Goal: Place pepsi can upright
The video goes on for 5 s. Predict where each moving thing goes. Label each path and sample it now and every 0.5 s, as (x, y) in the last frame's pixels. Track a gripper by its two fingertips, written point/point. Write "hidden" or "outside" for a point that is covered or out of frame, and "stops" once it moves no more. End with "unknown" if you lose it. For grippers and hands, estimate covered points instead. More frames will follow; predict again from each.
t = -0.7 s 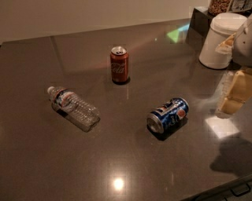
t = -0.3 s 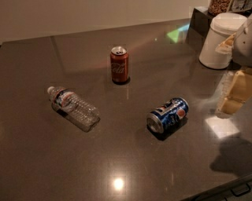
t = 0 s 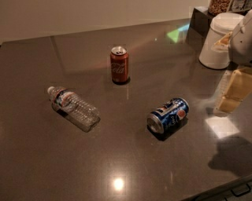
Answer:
blue Pepsi can: (168, 115) (168, 115) (168, 115) (168, 115) (168, 115) (168, 115) (168, 115) (166, 109) (162, 94) (159, 80) (158, 77)
robot gripper with tan fingers: (212, 48)/(219, 114) (197, 49)/(213, 115) (181, 59)/(207, 121) (164, 74)/(201, 129) (155, 83)/(198, 133) (155, 94)/(189, 131) (157, 100)/(184, 127) (158, 97)/(179, 117) (154, 81)/(176, 101) (149, 67)/(171, 87) (147, 64)/(171, 83)

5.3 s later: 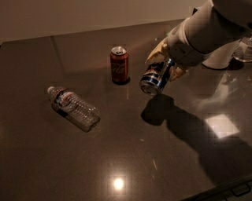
blue Pepsi can: (157, 75) (159, 74) (159, 73) (156, 75) (153, 77) (151, 82) (149, 87) (148, 92) (147, 97) (147, 100) (146, 102)
robot gripper with tan fingers: (146, 62)/(171, 80) (147, 63)/(171, 76) (147, 66)/(169, 72) (144, 69)/(163, 70) (140, 73)/(156, 68) (138, 79)/(156, 72) (136, 86)/(155, 77) (135, 91)/(155, 81) (135, 95)/(155, 84) (134, 98)/(156, 86) (128, 106)/(165, 85)

